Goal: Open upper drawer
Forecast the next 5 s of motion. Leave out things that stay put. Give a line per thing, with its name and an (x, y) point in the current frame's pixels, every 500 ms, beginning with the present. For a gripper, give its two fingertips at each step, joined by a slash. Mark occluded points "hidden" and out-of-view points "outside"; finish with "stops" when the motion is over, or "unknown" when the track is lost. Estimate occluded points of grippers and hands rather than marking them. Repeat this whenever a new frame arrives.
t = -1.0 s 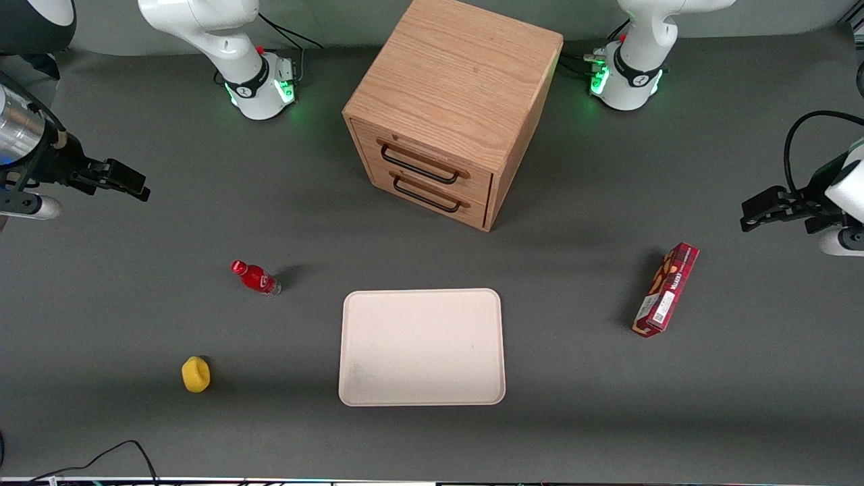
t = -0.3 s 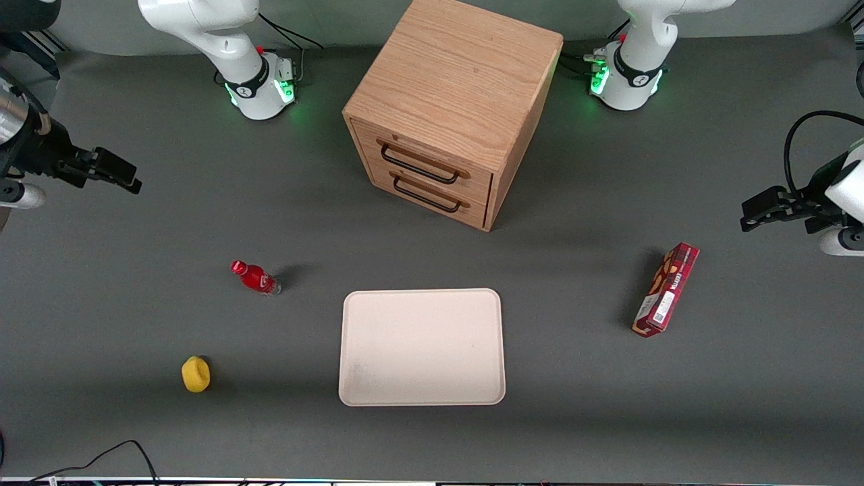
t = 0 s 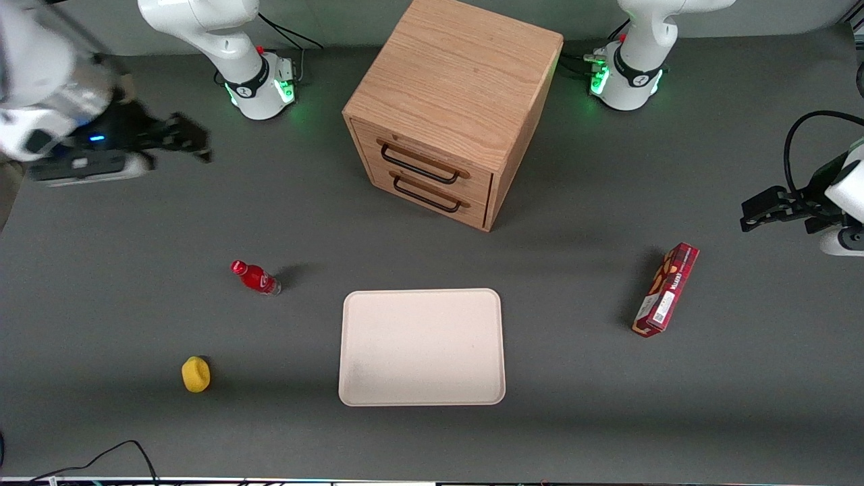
wooden upper drawer with black handle: (448, 112) (448, 112) (448, 112) (448, 112) (448, 112) (448, 112) (440, 128) (429, 150) (417, 172) (407, 192) (401, 203)
gripper: (157, 165)/(208, 158) (283, 170)/(321, 135) (379, 202)/(402, 164) (397, 207)/(418, 171) (404, 202)/(424, 166) (405, 203)/(425, 168) (401, 215)/(421, 179) (387, 249)/(409, 214) (371, 272)/(391, 236) (348, 298)/(368, 261) (317, 325)/(338, 284)

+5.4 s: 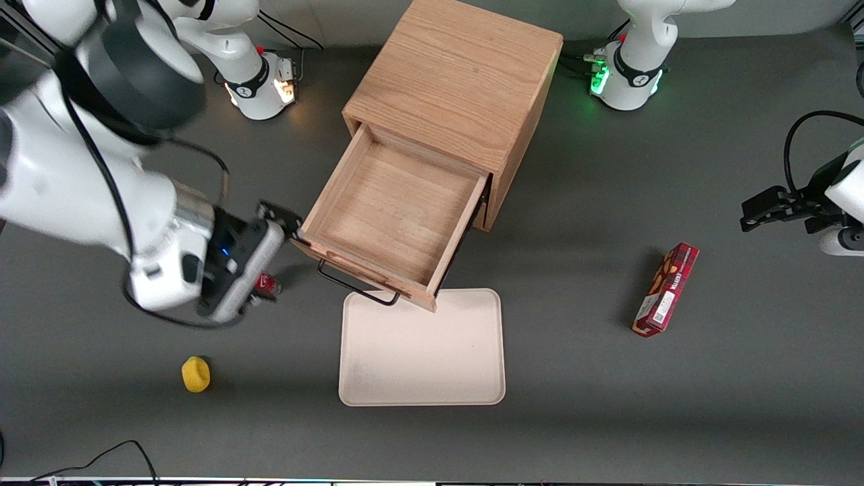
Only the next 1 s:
gripper: (275, 295)/(307, 247) (141, 201)/(193, 182) (121, 196)/(167, 193)

